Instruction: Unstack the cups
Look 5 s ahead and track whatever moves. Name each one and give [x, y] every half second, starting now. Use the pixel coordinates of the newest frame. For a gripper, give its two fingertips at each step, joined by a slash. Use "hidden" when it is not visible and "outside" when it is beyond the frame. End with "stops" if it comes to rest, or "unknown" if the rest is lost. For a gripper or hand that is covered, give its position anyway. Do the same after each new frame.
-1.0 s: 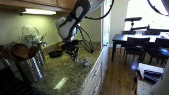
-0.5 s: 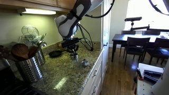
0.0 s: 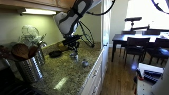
medium steel measuring cup: [72, 48] [74, 47] [77, 48] [79, 49] [82, 50] [84, 51] [85, 53] [86, 55] stops
gripper: [77, 52]/[76, 52] [80, 50]/[79, 51] [83, 51]/[82, 51] [87, 50]/[86, 51] [88, 51]/[87, 52] [89, 52]/[88, 53] [88, 53]/[88, 54] [89, 51]/[86, 55] [89, 49]/[84, 55] [88, 47]/[83, 53] [88, 45]/[82, 51]

